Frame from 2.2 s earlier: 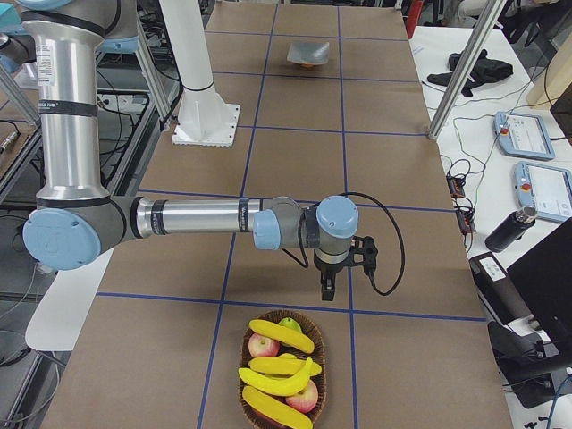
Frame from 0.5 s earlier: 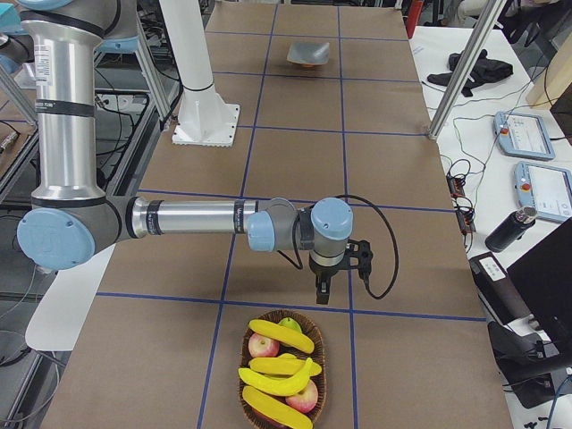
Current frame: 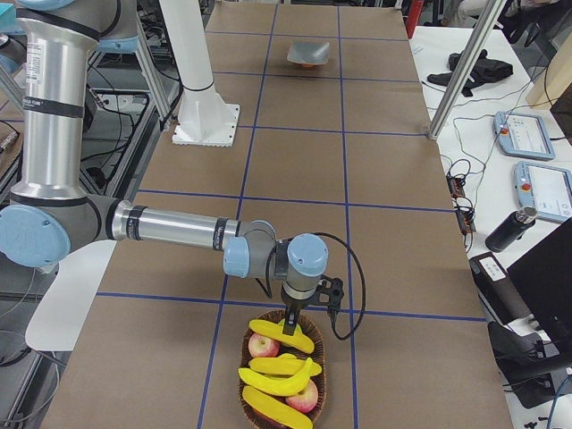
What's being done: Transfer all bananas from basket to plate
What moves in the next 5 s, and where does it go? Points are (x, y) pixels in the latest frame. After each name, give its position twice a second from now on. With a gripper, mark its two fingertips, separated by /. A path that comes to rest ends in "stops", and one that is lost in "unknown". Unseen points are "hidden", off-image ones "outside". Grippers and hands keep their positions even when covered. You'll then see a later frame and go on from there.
curved yellow banana: (282, 334) (282, 334) (282, 334) (282, 334) (282, 334) (282, 334) (284, 333) (286, 332) (289, 329) (315, 297) (342, 265)
robot's right gripper: (296, 295)/(290, 326) (288, 305)/(281, 335) (281, 307)/(273, 338) (276, 310)/(267, 341) (272, 311)/(263, 342) (268, 316)/(259, 346) (266, 318)/(257, 348) (264, 327)/(260, 340) (272, 317)/(269, 330) (285, 306)/(281, 320) (316, 275)/(315, 289)

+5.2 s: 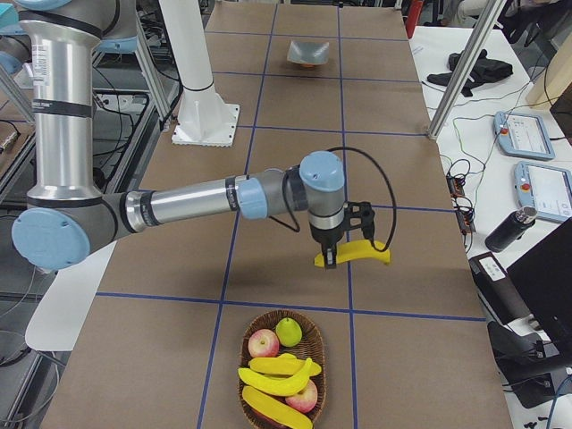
curved yellow banana: (354, 251) (377, 177) (371, 132) (356, 114) (339, 102) (323, 91) stops
robot's left gripper: outside/(341, 9) (352, 5)/(350, 14) (363, 9)/(365, 16) (363, 28)/(370, 28) (358, 41)/(369, 36) (351, 57)/(364, 51) (341, 74)/(355, 68) (340, 85)/(353, 81) (337, 89)/(350, 86) (334, 89)/(347, 86) (332, 90)/(343, 88)
robot's right gripper: (335, 246)/(337, 259) (362, 178)/(366, 186) (351, 134)/(354, 141) (322, 110)/(324, 116) (305, 106)/(308, 110) (307, 104)/(311, 107) stops

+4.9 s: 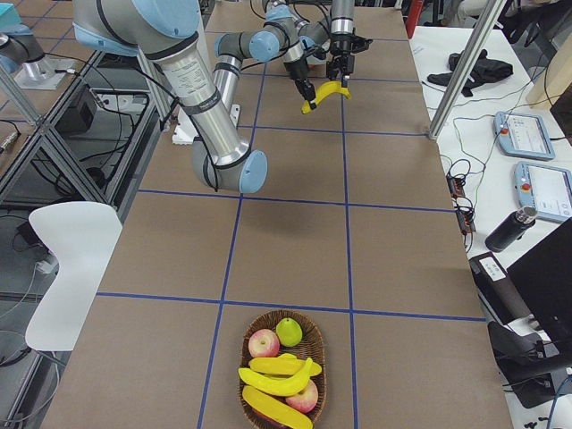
curved yellow banana: (325, 92) (325, 92) (325, 92) (328, 91) (338, 87) (347, 83) (357, 71) (367, 49) (377, 28) (376, 18) (361, 21)
robot's left gripper: (332, 90)/(343, 88) (332, 92)/(341, 90) (331, 93)/(338, 92) (330, 94)/(335, 93) (330, 93)/(336, 93) (341, 89)/(347, 88) (376, 65)/(383, 63) (378, 37)/(384, 36) (380, 25)/(385, 23) (388, 13)/(391, 13) (370, 15)/(371, 20)
robot's right gripper: (310, 106)/(314, 109) (310, 105)/(314, 109) (310, 105)/(314, 109) (309, 105)/(315, 109) (306, 99)/(315, 107) (302, 98)/(310, 106) (297, 103)/(306, 112) (314, 112)/(324, 123) (341, 120)/(350, 136) (349, 125)/(357, 142) (351, 128)/(359, 145)

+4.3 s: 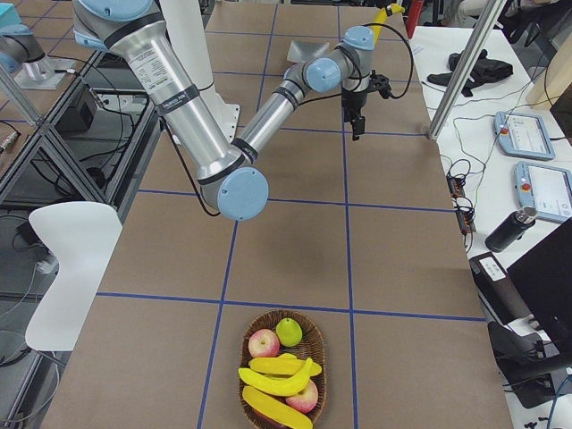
curved yellow banana: (382, 17) (368, 20) (354, 23) (340, 26) (329, 33) (319, 41) (313, 47) (309, 53) stops
robot's left gripper: (385, 18)/(389, 17) (383, 9)/(385, 12) (354, 21)/(355, 28) (341, 22)/(341, 30) (329, 36)/(328, 44) (324, 36)/(323, 44) (319, 38)/(318, 47) (318, 35)/(314, 52) (320, 32)/(317, 51) (331, 23)/(328, 41) (334, 23)/(332, 39)
robot's right gripper: (346, 122)/(354, 139) (350, 127)/(358, 144) (351, 130)/(359, 147) (351, 131)/(358, 148) (351, 131)/(358, 148) (351, 131)/(358, 148) (351, 131)/(358, 149) (351, 132)/(358, 149) (351, 131)/(358, 149) (356, 136)/(363, 154) (361, 172)/(371, 193)

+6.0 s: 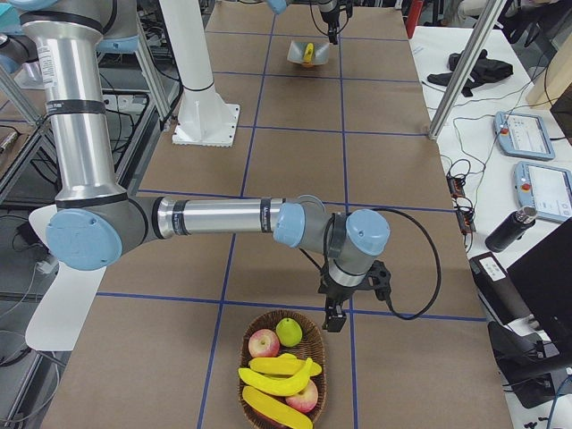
straight yellow banana: (284, 366) (284, 366) (284, 366) (284, 366) (284, 366) (284, 366) (284, 366) (284, 366) (284, 366) (288, 364) (294, 349)
robot's right gripper: (321, 294)/(325, 327) (287, 318)/(287, 352) (281, 335)/(279, 370) (284, 345)/(282, 380) (282, 343)/(280, 377) (276, 344)/(274, 378) (272, 347)/(269, 381) (269, 350)/(267, 383) (268, 353)/(266, 381) (269, 358)/(268, 374) (279, 344)/(279, 359)

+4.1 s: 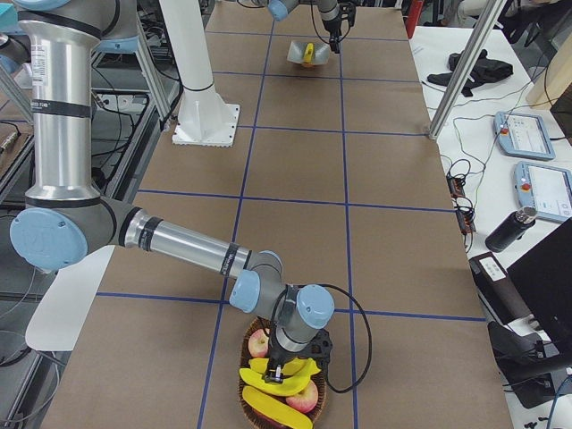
straight yellow banana: (284, 366) (289, 363) (296, 344) (310, 313) (342, 254) (375, 195) (370, 146) (352, 119) (333, 103) (321, 89) (317, 83)
red apple: (264, 344) (265, 341) (269, 335) (272, 331) (271, 334) stops
robot's left gripper: (339, 36)/(337, 53) (339, 37)/(336, 53) (338, 38)/(336, 54) (339, 39)/(337, 56) (340, 40)/(337, 56) (342, 49)/(341, 63) (344, 64)/(349, 72) (343, 68)/(354, 66) (343, 67)/(355, 60) stops
robot's right gripper: (268, 356)/(266, 378) (271, 356)/(270, 372) (280, 338)/(280, 353) (283, 310)/(283, 325) (313, 275)/(315, 289) (361, 196)/(366, 206) (352, 139)/(355, 147) (329, 116)/(331, 124) (316, 103)/(317, 112) (305, 89)/(306, 98) (300, 84)/(302, 92)

